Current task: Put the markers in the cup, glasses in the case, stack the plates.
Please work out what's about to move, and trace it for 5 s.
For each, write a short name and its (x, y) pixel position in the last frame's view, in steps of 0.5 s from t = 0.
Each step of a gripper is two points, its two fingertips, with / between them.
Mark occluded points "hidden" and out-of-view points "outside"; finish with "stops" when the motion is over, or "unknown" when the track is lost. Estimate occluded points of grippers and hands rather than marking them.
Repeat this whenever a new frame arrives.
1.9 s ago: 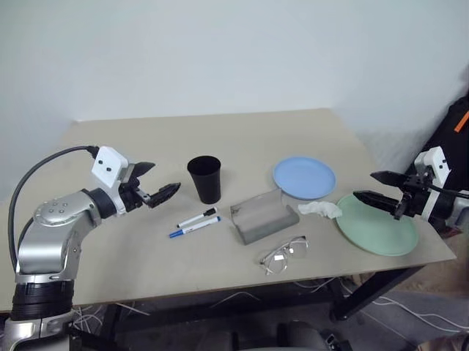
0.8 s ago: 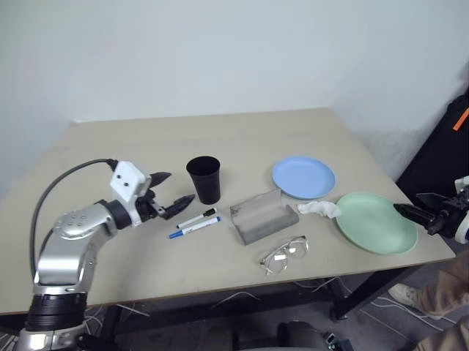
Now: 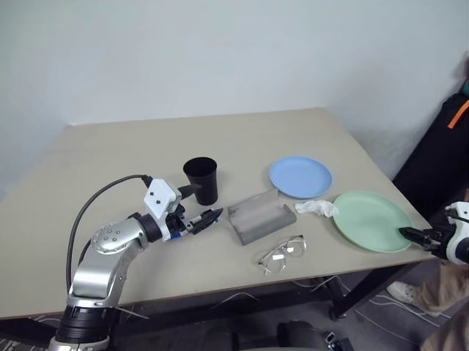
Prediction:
green plate: (375, 223) (369, 226) (356, 176) (316, 154) (300, 169) (298, 170) (300, 173) stops
crumpled white tissue: (317, 209) (314, 209) (312, 210) (314, 211) (314, 211) (314, 211) (314, 211) (314, 211) (314, 211) (312, 203) (308, 181)
left gripper: (202, 186)/(223, 208) (196, 193)/(218, 215) (193, 193)/(216, 215) (191, 191)/(215, 212) (188, 190)/(212, 211) (184, 191)/(210, 211) (186, 190)/(211, 211) stops
right gripper: (422, 230)/(399, 230) (396, 216)/(393, 218) (385, 171)/(382, 174) (347, 148)/(344, 151) (327, 160)/(323, 163) (323, 162)/(317, 166) (325, 170)/(310, 179) (320, 185)/(305, 200) (317, 200)/(303, 216) (316, 196)/(303, 211) (311, 176)/(303, 188)

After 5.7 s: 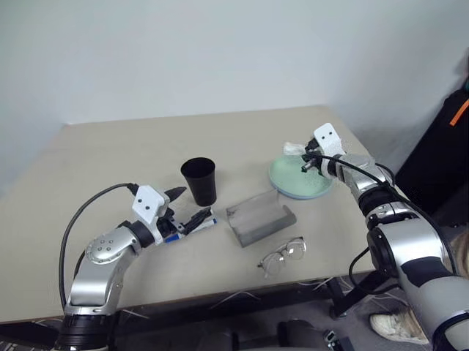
crumpled white tissue: (302, 151) (306, 166) (309, 178) stops
clear-framed glasses: (283, 255) (283, 255) (283, 255) (283, 255) (283, 255) (283, 254) (282, 250) (277, 231) (267, 188) (267, 202) (268, 215)
left gripper: (187, 188)/(211, 208) (188, 188)/(212, 208) (200, 185)/(223, 207) (253, 189)/(268, 216) (277, 220)/(284, 247) (283, 231)/(289, 252) (282, 236)/(286, 245) (276, 221)/(279, 225) (262, 180)/(265, 184) (264, 194)/(267, 198) (265, 208)/(268, 211)
right gripper: (306, 147)/(302, 155) (319, 147)/(309, 162) (333, 145)/(319, 168) (344, 150)/(333, 176) (344, 154)/(333, 180) (343, 156)/(332, 183) (343, 155)/(331, 182) (343, 154)/(331, 180) (343, 151)/(331, 177) (340, 149)/(328, 175) (339, 148)/(327, 175)

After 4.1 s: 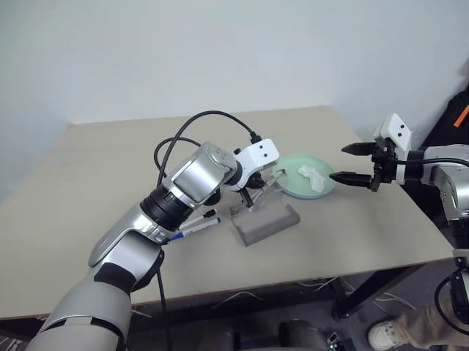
clear-framed glasses: (267, 190) (268, 205) (267, 216) (265, 219) (263, 222) (264, 224) (264, 225) (264, 225) hidden hidden hidden
gray glasses case: (262, 217) (262, 217) (262, 217) (262, 217) (262, 217) (263, 218) (265, 219) (265, 219) (267, 224) stops
left gripper: (262, 181)/(265, 185) (264, 197)/(267, 201) (265, 208)/(268, 212) (263, 212)/(266, 216) (263, 214)/(266, 219) (263, 196)/(271, 210) (257, 172)/(269, 194) (231, 169)/(249, 192) (242, 183)/(260, 210) (237, 189)/(258, 216) (222, 196)/(237, 218)
right gripper: (341, 150)/(328, 175) (340, 149)/(327, 175) (339, 148)/(327, 175) (339, 148)/(327, 175) (339, 148)/(327, 175) (338, 148)/(326, 175) (336, 149)/(323, 175) (334, 149)/(322, 176) (334, 149)/(321, 176) stops

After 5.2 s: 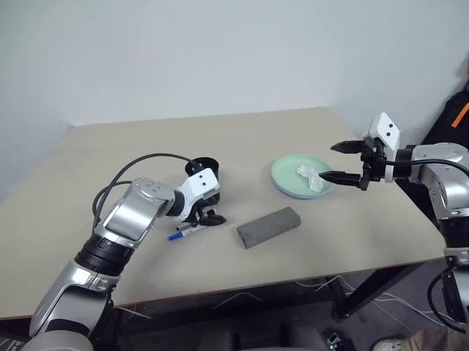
white marker with blue cap: (194, 227) (194, 227) (194, 227) (194, 227) (198, 231) (208, 234) (206, 187) (204, 140) (201, 142) (207, 149) (207, 180)
left gripper: (217, 200)/(226, 220) (209, 211)/(217, 228) (203, 218)/(210, 235) (198, 223)/(204, 241) (201, 227)/(205, 238) (210, 231)/(213, 236) (207, 184)/(211, 187) (204, 136)/(210, 138) (201, 137)/(206, 139) (207, 144)/(213, 146) (204, 144)/(224, 154)

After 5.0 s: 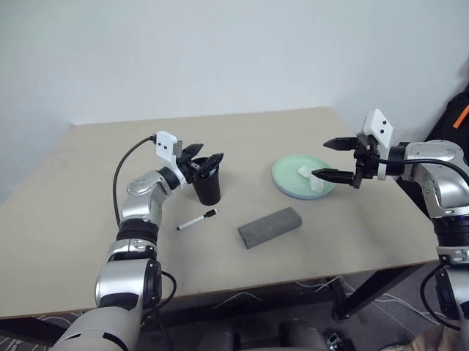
white marker with black cap: (196, 219) (196, 219) (196, 219) (196, 219) (196, 219) (196, 219) (196, 219) (201, 215) (214, 207) (225, 174) (207, 143)
left gripper: (204, 144)/(224, 154) (201, 138)/(220, 149) (201, 137)/(219, 148) (202, 171)/(212, 191) (199, 190)/(208, 212) (196, 200)/(206, 220) (196, 205)/(205, 225) (202, 206)/(210, 221) (216, 200)/(221, 208) (227, 168)/(231, 172) (208, 137)/(213, 140)

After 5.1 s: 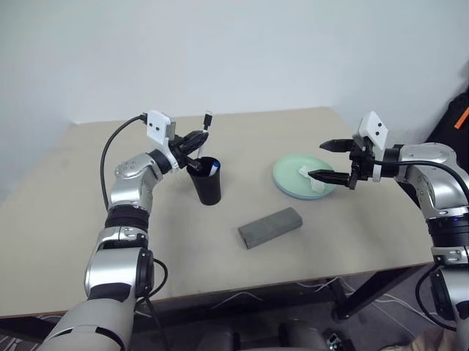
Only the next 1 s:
left gripper: (204, 131)/(209, 133) (205, 144)/(215, 150) (182, 135)/(200, 151)

